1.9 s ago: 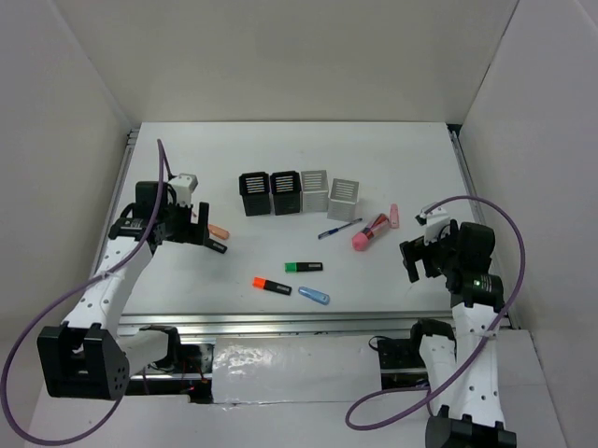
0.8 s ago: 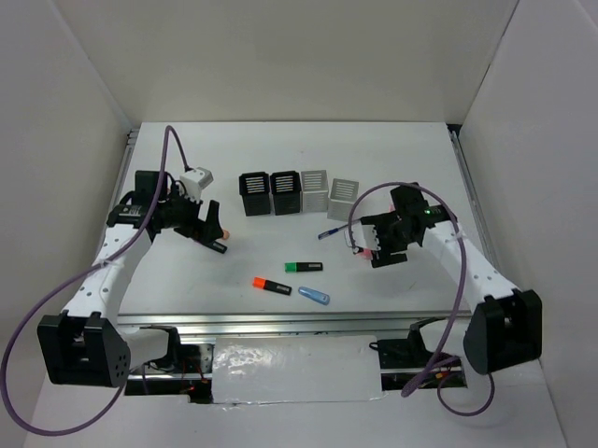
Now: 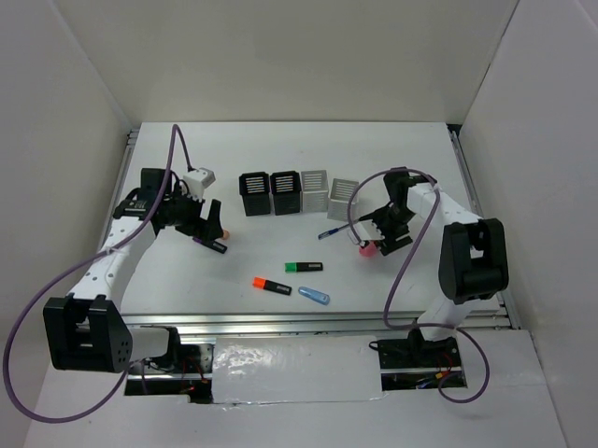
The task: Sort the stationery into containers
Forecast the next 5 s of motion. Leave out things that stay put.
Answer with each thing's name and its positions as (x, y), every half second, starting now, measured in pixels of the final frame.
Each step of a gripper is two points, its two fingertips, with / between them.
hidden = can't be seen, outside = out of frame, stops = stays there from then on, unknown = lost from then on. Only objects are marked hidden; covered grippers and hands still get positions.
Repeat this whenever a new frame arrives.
clear tube with pink cap: (377, 237) (377, 237) (367, 218) (325, 236) (313, 246) (309, 250) (308, 253) (309, 254) (311, 256) (309, 258) (287, 222)
robot's left gripper: (199, 222)/(222, 233) (199, 221)/(222, 231) (210, 205)/(224, 220) (263, 200)/(262, 218) (279, 233)/(276, 245) (281, 232)/(278, 245) (286, 233)/(283, 246) (296, 243)/(293, 253) (292, 245)/(288, 255) (296, 243)/(296, 243) (280, 214)/(280, 214)
robot's right gripper: (392, 249)/(378, 230) (386, 253)/(378, 241) (364, 228)/(361, 211) (324, 251)/(319, 233) (312, 261)/(305, 244) (310, 266)/(302, 248) (309, 266)/(301, 249) (309, 269)/(302, 252) (312, 272)/(304, 255) (312, 273)/(304, 255) (335, 220)/(337, 193)

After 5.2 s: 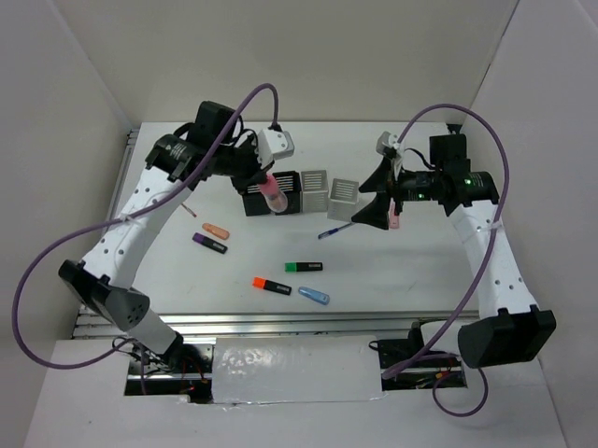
clear tube with pink cap: (272, 192) (243, 171) (249, 173) (253, 177) (253, 187) stops
red pen: (180, 203) (180, 203) (180, 203) (180, 203) (180, 203) (180, 203) (180, 203) (180, 203) (180, 203) (182, 196) (189, 175)
robot's left gripper: (267, 180)/(267, 180) (242, 157)/(242, 157) (247, 153)/(247, 153) (252, 161)/(252, 161) (253, 173)/(255, 177) (251, 162)/(255, 167) (169, 170)/(183, 171) (162, 192)/(179, 188) (165, 200)/(176, 195) (168, 198)/(178, 193) (174, 195)/(177, 194)
robot's right gripper: (351, 217)/(358, 190) (365, 219)/(376, 193) (367, 221)/(379, 196) (368, 221)/(380, 196) (368, 221)/(380, 197) (368, 221)/(380, 198) (373, 213)/(392, 200) (372, 218)/(392, 205) stops

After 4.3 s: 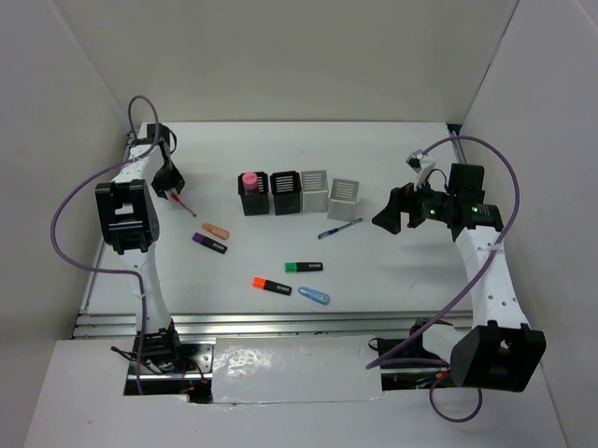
red pen: (180, 203) (187, 182) (194, 161) (230, 145) (269, 156) (291, 169) (292, 187) stops
robot's left gripper: (166, 198)/(177, 193) (172, 196)/(174, 194) (188, 161)/(191, 160) (253, 138)/(256, 140) (284, 146)/(287, 148) (292, 155)/(294, 157) (283, 154)/(295, 161) (234, 102)/(249, 109) (199, 148)/(216, 151) (202, 154)/(218, 157) (202, 155)/(218, 158)
robot's right gripper: (373, 219)/(393, 207) (373, 219)/(392, 207) (372, 220)/(390, 207) (370, 221)/(387, 207) (370, 221)/(387, 207) (369, 222)/(387, 207) (368, 215)/(385, 198) (342, 217)/(345, 200) (327, 234)/(325, 219) (329, 239)/(324, 223) (332, 243)/(325, 228)

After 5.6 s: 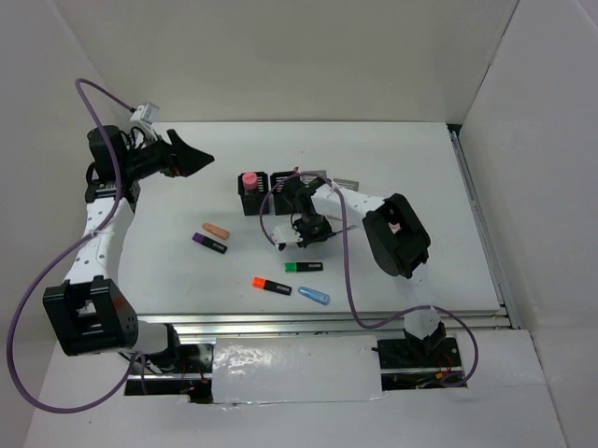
blue pen: (335, 233) (329, 216) (304, 170) (287, 152) (285, 161) (287, 176) (288, 185) stops
robot's left gripper: (197, 154)/(213, 156) (193, 153)/(210, 155) (168, 149)/(192, 146) (152, 164)/(180, 159) (157, 170)/(185, 170) (161, 181)/(188, 182) (174, 189)/(193, 196) (204, 203)/(210, 217) (216, 212)/(216, 229) (217, 217)/(216, 235) (226, 225)/(223, 238)
robot's right gripper: (323, 240)/(322, 238) (316, 227)/(316, 225) (305, 150)/(306, 148) (283, 132)/(284, 131) (282, 142)/(284, 141) (278, 161)/(288, 155) (299, 150)/(308, 142) (354, 182)/(363, 174) (366, 189)/(375, 181) (374, 190)/(382, 184) (376, 189)/(384, 183)

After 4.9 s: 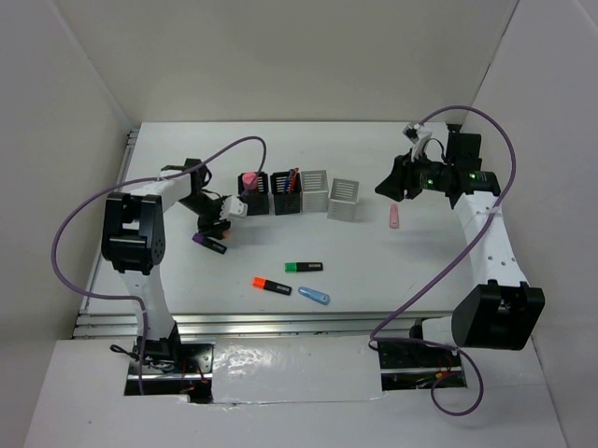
orange correction tape: (217, 231) (223, 229) (282, 178) (324, 162) (322, 162) (318, 178) (315, 196) stops
blue correction tape: (314, 295) (314, 295) (314, 295) (314, 295) (314, 295) (314, 295) (314, 295) (314, 296) (313, 298) (317, 275) (337, 144)
robot's left gripper: (225, 224)/(223, 239) (234, 230)/(231, 238) (288, 170)/(291, 180) (330, 151)/(335, 158) (326, 153)/(331, 159) (320, 157)/(333, 170) (210, 74)/(238, 84) (161, 158)/(193, 159) (162, 161)/(193, 161) (165, 162)/(196, 163) (175, 165)/(204, 169)
robot's right gripper: (376, 189)/(385, 183) (381, 188)/(389, 183) (395, 194)/(404, 189) (399, 197)/(409, 193) (397, 199)/(408, 195) (368, 219)/(380, 209) (321, 259)/(326, 245) (303, 301)/(309, 288) (306, 297)/(311, 286) (307, 288)/(310, 282) (336, 133)/(342, 129)

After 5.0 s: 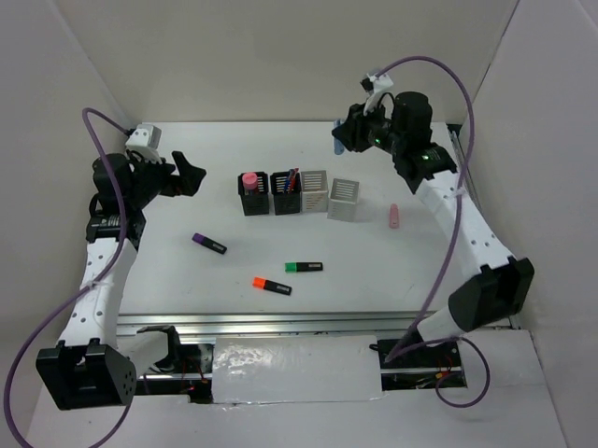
blue correction tape: (338, 137) (318, 159) (309, 182) (315, 188) stops
pink correction tape: (394, 216) (394, 216) (394, 216) (394, 216) (394, 216) (394, 216) (394, 193) (393, 152) (333, 142) (304, 168) (316, 186)
robot's left gripper: (175, 166)/(204, 169) (175, 167)/(204, 171) (170, 167)/(200, 170) (168, 166)/(198, 169) (166, 171)/(196, 170) (166, 172)/(195, 171) (167, 173)/(196, 172) (172, 171)/(199, 173) (170, 169)/(198, 172) (156, 182)/(186, 182) (156, 193)/(186, 191)
robot's right gripper: (334, 131)/(340, 128) (312, 152)/(318, 150) (300, 163)/(316, 159) (376, 148)/(392, 149) (395, 203)/(411, 207) (389, 212)/(404, 214) (393, 211)/(399, 212) (390, 149)/(396, 148) (311, 134)/(316, 132) (297, 164)/(302, 163) (303, 174)/(315, 170)

